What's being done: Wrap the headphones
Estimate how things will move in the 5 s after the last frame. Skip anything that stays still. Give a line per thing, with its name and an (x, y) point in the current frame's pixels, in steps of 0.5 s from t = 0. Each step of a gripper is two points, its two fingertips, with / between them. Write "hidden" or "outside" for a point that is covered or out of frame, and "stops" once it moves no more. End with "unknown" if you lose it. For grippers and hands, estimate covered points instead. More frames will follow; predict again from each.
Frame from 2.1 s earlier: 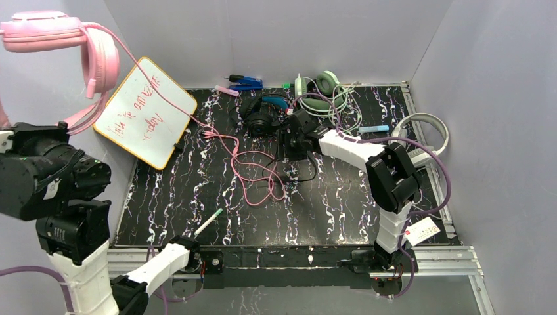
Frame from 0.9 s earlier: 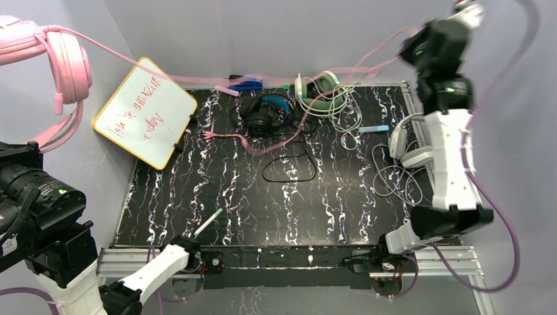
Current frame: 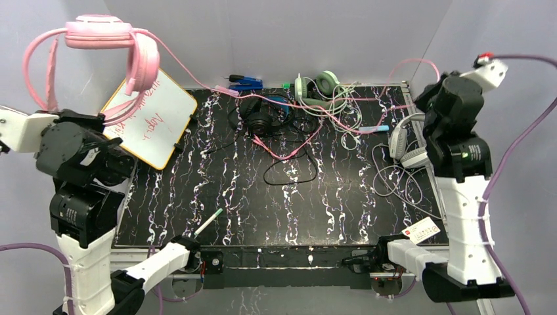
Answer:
pink wired headphones: (96, 65) (243, 104) (257, 168) (258, 176) (256, 177) (254, 178) (254, 176) (254, 158) (258, 127) (262, 112) (265, 104)
robot's left gripper: (66, 109)/(67, 107) (204, 122)/(206, 120) (225, 186)/(226, 185) (224, 191)/(232, 185) (217, 181)/(240, 175) (214, 189)/(237, 185) (225, 191)/(226, 190) (218, 157)/(220, 157) (222, 140)/(224, 140) (234, 125)/(235, 124) (236, 119)/(237, 118)
robot's right gripper: (429, 87)/(429, 87) (345, 143)/(364, 151) (318, 155)/(332, 156) (299, 174)/(313, 173) (296, 173)/(311, 172) (296, 173)/(311, 171) (297, 173)/(311, 171) (299, 173)/(312, 168) (304, 170)/(315, 154) (289, 167)/(296, 149) (278, 170)/(282, 156)

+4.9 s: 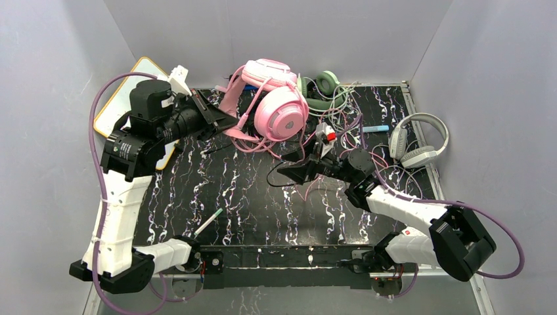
pink wired headphones: (265, 104) (265, 102) (265, 102) (263, 103) (249, 122) (244, 136) (258, 146) (272, 160) (272, 167) (287, 170) (301, 167)
robot's left gripper: (236, 121)/(237, 120) (238, 118)/(239, 117) (237, 118)/(238, 117) (232, 118)/(233, 117) (210, 136)/(212, 135) (202, 144)/(204, 144) (225, 148)/(227, 148) (238, 157)/(240, 157) (235, 163)/(237, 163) (255, 162)/(256, 162) (263, 159)/(265, 159)
robot's right gripper: (277, 168)/(281, 155) (285, 180)/(292, 162) (288, 182)/(297, 170) (291, 173)/(291, 173) (304, 169)/(304, 169) (288, 153)/(288, 153) (259, 144)/(259, 144) (266, 138)/(266, 138) (276, 132)/(276, 132) (277, 136)/(277, 136) (291, 131)/(291, 131)

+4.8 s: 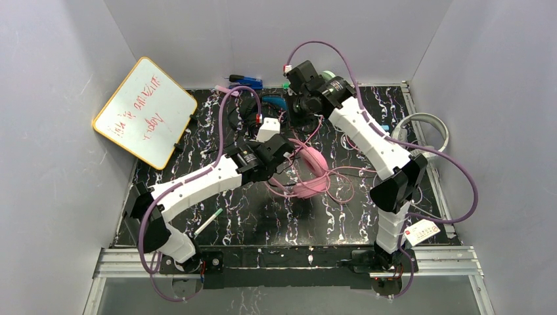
pink wired headphones: (298, 170) (306, 163) (315, 158) (307, 165) (297, 171) (297, 169) (296, 172) (294, 178) (306, 174) (305, 189) (309, 199)
robot's left gripper: (261, 160)/(262, 160) (267, 159)/(269, 159) (277, 150)/(279, 150) (270, 159)/(271, 159) (259, 161)/(260, 161) (261, 157)/(263, 157) (256, 164)/(257, 164) (260, 163)/(262, 163) (269, 160)/(271, 160) (267, 176)/(268, 177) (273, 181)/(274, 182)
robot's right gripper: (288, 128)/(288, 128) (294, 125)/(294, 125) (301, 138)/(301, 138) (312, 126)/(312, 126) (305, 134)/(305, 134) (286, 161)/(286, 161) (308, 129)/(308, 129) (292, 143)/(292, 143) (298, 146)/(298, 146) (316, 128)/(316, 128) (313, 140)/(313, 140)

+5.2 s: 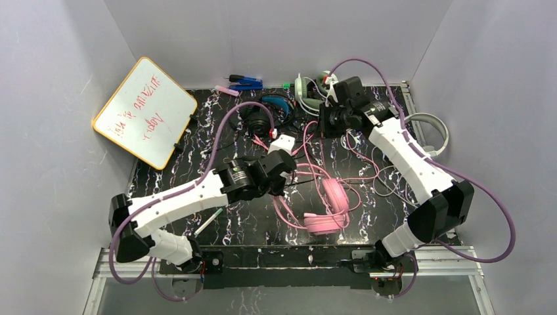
pink wired headphones: (313, 201) (309, 179) (306, 150) (305, 132) (294, 109) (272, 104) (266, 136) (272, 162) (274, 177) (276, 184) (290, 155)
robot's left gripper: (279, 182)/(281, 183) (268, 168)/(270, 168) (259, 146)/(261, 146) (254, 131)/(256, 131) (245, 104)/(246, 103) (238, 117)/(239, 116) (231, 143)/(233, 142) (237, 157)/(239, 157) (244, 164)/(245, 165) (246, 172)/(247, 172) (260, 147)/(261, 147)
robot's right gripper: (315, 137)/(315, 137) (308, 146)/(308, 146) (290, 145)/(295, 143) (294, 165)/(297, 163) (285, 200)/(286, 198) (272, 211)/(272, 210) (252, 181)/(252, 181) (261, 168)/(262, 168) (288, 151)/(288, 151) (307, 149)/(309, 148) (297, 163)/(299, 162)

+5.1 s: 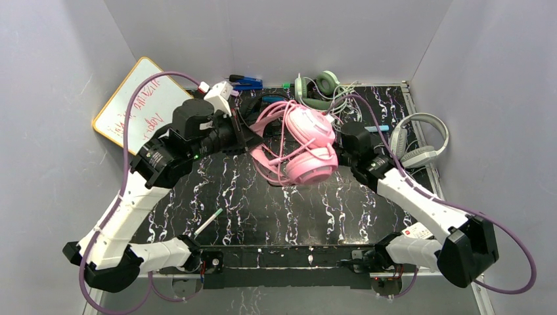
pink wired headphones: (296, 143) (296, 118) (294, 116) (292, 114) (286, 103) (281, 92) (277, 106) (273, 137) (271, 156) (271, 168) (268, 177)
robot's left gripper: (261, 139)/(263, 139) (261, 122)/(263, 121) (257, 121)/(258, 121) (254, 121)/(255, 120) (244, 108)/(246, 107) (236, 90)/(238, 89) (232, 103)/(234, 103) (234, 131)/(236, 131) (231, 141)/(233, 142) (240, 147)/(241, 148) (240, 155)/(241, 156)
robot's right gripper: (293, 162)/(295, 160) (289, 167)/(296, 158) (295, 160)/(311, 147) (287, 156)/(293, 150) (279, 189)/(279, 189) (287, 203)/(287, 203) (273, 194)/(273, 194) (267, 162)/(267, 162) (290, 155)/(290, 155) (297, 150)/(298, 149) (300, 146)/(304, 145)

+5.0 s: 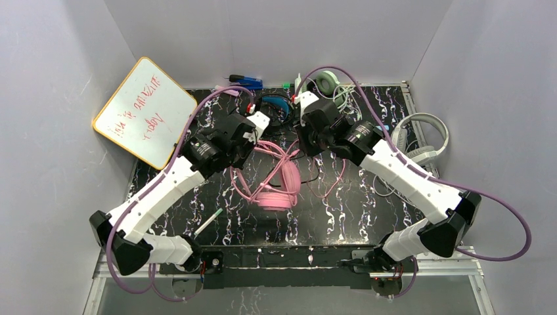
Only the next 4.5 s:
pink wired headphones: (268, 177) (274, 185) (280, 193) (283, 195) (287, 185) (297, 152) (302, 122) (296, 91) (272, 92) (258, 114)
robot's left gripper: (239, 154)/(241, 155) (245, 163)/(247, 164) (254, 172)/(256, 173) (257, 179)/(259, 180) (253, 169)/(255, 169) (260, 146)/(262, 146) (264, 126)/(266, 125) (255, 102)/(257, 101) (237, 106)/(239, 105) (221, 123)/(222, 122)
robot's right gripper: (300, 146)/(304, 145) (298, 147)/(301, 146) (300, 148)/(303, 147) (303, 151)/(306, 151) (308, 165)/(310, 164) (292, 153)/(293, 152) (290, 170)/(291, 169) (294, 192)/(294, 191) (298, 190)/(298, 190) (279, 166)/(279, 166)

